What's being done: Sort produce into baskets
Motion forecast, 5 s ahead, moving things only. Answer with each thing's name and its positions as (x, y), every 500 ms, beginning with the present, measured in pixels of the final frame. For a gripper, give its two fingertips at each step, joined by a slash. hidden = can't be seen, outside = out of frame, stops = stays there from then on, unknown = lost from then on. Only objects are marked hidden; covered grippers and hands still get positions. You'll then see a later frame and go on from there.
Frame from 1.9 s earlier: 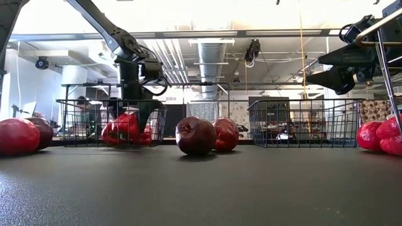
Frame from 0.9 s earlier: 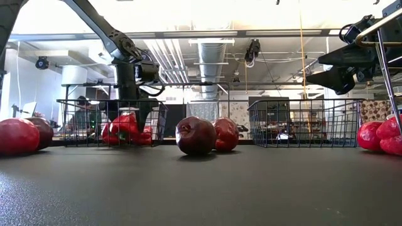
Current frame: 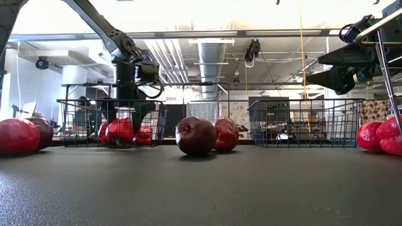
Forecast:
left gripper: (136, 134)/(110, 128) (148, 94)/(126, 91) (159, 54)/(141, 53) (141, 51)/(129, 41) (157, 68)/(146, 60) (162, 76)/(152, 68) (158, 77)/(152, 68) (155, 79)/(151, 68) (157, 92)/(154, 82) (156, 98)/(152, 90) (157, 96)/(152, 90)
right gripper: (318, 60)/(305, 78) (318, 60)/(305, 78) (318, 60)/(305, 78) (318, 60)/(305, 78) (317, 52)/(305, 77) (317, 53)/(314, 77) (318, 58)/(328, 78) (319, 64)/(342, 78) (368, 110)/(392, 108) (381, 122)/(401, 119) (375, 128)/(399, 126)

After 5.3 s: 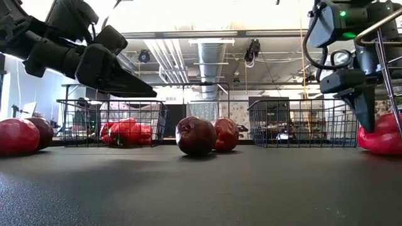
red bell pepper: (387, 134) (364, 125) (278, 93) (207, 103) (190, 135) (190, 136) (190, 135) (201, 135) (224, 135) (227, 135) (202, 136)
left gripper: (157, 95)/(153, 89) (152, 96)/(151, 92) (129, 102)/(144, 107) (99, 89)/(130, 110) (94, 85)/(130, 109) (100, 71)/(137, 101) (113, 75)/(153, 107) (135, 100)/(169, 123) (168, 127)/(177, 127) (158, 129)/(176, 135) (156, 114)/(186, 118)
right gripper: (370, 132)/(398, 131) (338, 134)/(373, 130) (253, 87)/(290, 95) (179, 96)/(213, 102) (163, 134)/(187, 131) (169, 83)/(185, 95) (205, 44)/(217, 59) (218, 57)/(231, 66) (225, 73)/(237, 78) (246, 112)/(252, 114) (212, 118)/(220, 118)

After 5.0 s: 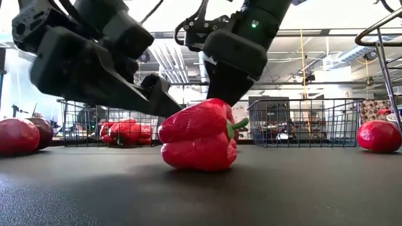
red bell pepper: (200, 136) (200, 136) (201, 136) (198, 115) (159, 71) (123, 69) (107, 98) (98, 117) (91, 130) (89, 135) (89, 135)
left gripper: (156, 113)/(187, 117) (155, 127)/(191, 124) (191, 137)/(205, 126) (206, 117)/(206, 106) (167, 73)/(163, 66) (131, 72)/(120, 66) (114, 100)/(97, 94) (108, 120)/(92, 114) (109, 111)/(95, 106) (117, 90)/(106, 81) (126, 73)/(119, 55)
right gripper: (210, 118)/(217, 118) (222, 97)/(232, 97) (228, 85)/(241, 88) (235, 83)/(247, 86) (216, 97)/(228, 98) (192, 111)/(204, 111) (180, 117)/(192, 118) (191, 122)/(203, 124) (193, 106)/(202, 104) (190, 97)/(196, 94) (189, 104)/(192, 102)

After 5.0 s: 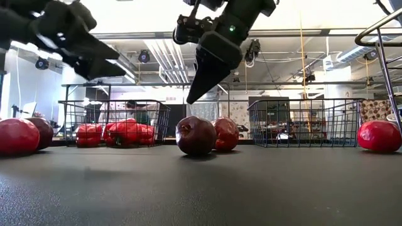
dark red apple: (196, 136) (196, 136) (196, 136) (193, 121) (190, 102) (220, 96) (250, 111) (273, 125) (272, 123) (289, 122) (294, 126)
left gripper: (126, 73)/(119, 55) (127, 84)/(119, 71) (129, 93)/(121, 83) (133, 94)/(125, 85) (136, 94)/(128, 86) (136, 94)/(128, 86) stops
right gripper: (189, 104)/(192, 102) (192, 119)/(195, 116) (192, 131)/(197, 128) (185, 122)/(194, 118) (178, 110)/(192, 105) (209, 103)/(226, 99) (239, 116)/(258, 113) (263, 127)/(284, 125) (261, 125)/(282, 123) (278, 124)/(301, 120) (262, 112)/(288, 110)

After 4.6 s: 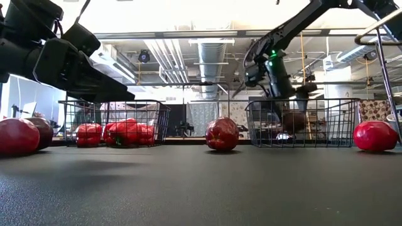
dark red apple: (293, 122) (294, 127) (295, 131) (295, 135) stops
red apple: (222, 134) (222, 134) (222, 134) (222, 134) (223, 134) (220, 134) (217, 134) (215, 134) (212, 135) (206, 133) (205, 134)
right gripper: (282, 124)/(305, 119) (258, 109)/(283, 108) (233, 94)/(261, 97) (209, 79)/(239, 86) (208, 119)/(242, 119) (205, 129)/(238, 128) (200, 135)/(234, 134) (197, 137)/(232, 135) (194, 141)/(221, 129) (186, 137)/(219, 129) (184, 151)/(221, 148)

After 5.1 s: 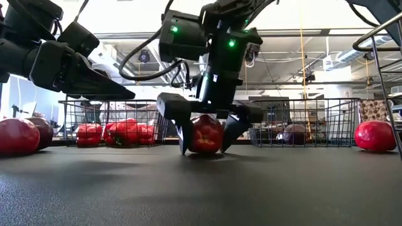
dark red apple: (295, 135) (295, 135) (295, 135) (295, 135) (291, 135) (287, 134) (288, 134) (290, 135) stops
red apple: (205, 134) (217, 78) (278, 78) (281, 114) (277, 115) (273, 119) (271, 127) (271, 132) stops
left gripper: (135, 96)/(129, 93) (135, 96)/(129, 93) (136, 95)/(130, 92) (136, 95)/(130, 92) (136, 95)/(130, 92) (136, 95)/(130, 92) (136, 95)/(130, 92) (136, 95)/(130, 92) (136, 95)/(130, 92) (137, 92)/(127, 84) (138, 92)/(129, 83)
right gripper: (183, 155)/(222, 153) (195, 92)/(229, 96) (264, 90)/(291, 87) (270, 122)/(295, 120) (265, 121)/(289, 120) (261, 121)/(284, 120) (259, 125)/(283, 123) (259, 114)/(282, 113) (274, 78)/(295, 79) (364, 91)/(376, 85) (396, 112)/(400, 103)

